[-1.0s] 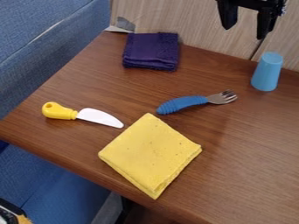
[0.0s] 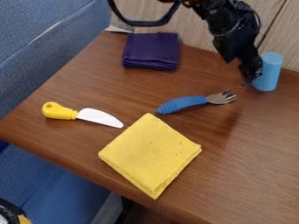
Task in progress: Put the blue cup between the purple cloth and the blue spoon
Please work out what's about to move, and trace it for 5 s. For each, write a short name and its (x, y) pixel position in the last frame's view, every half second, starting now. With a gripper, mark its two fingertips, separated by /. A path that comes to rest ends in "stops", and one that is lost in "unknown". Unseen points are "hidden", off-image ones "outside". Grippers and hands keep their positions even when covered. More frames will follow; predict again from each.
light blue plastic cup: (267, 72) (267, 72) (267, 72) (272, 73) (277, 73) (268, 66) (248, 44) (215, 29) (190, 42) (178, 63) (176, 73)
black robot gripper: (228, 63)/(248, 84) (239, 66)/(259, 86) (249, 69)/(270, 88) (258, 72)/(277, 90) (263, 74)/(279, 90) (254, 67)/(270, 83) (234, 43)/(249, 60) (203, 26)/(214, 45) (178, 37)/(187, 57) (167, 56)/(174, 77) (164, 63)/(171, 87)

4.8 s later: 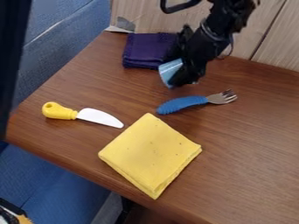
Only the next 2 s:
light blue plastic cup: (176, 71) (177, 75) (179, 78) stops
black robot gripper: (164, 62)/(170, 85) (164, 65)/(172, 90) (167, 61)/(176, 87) (171, 45)/(182, 70) (173, 30)/(187, 55)

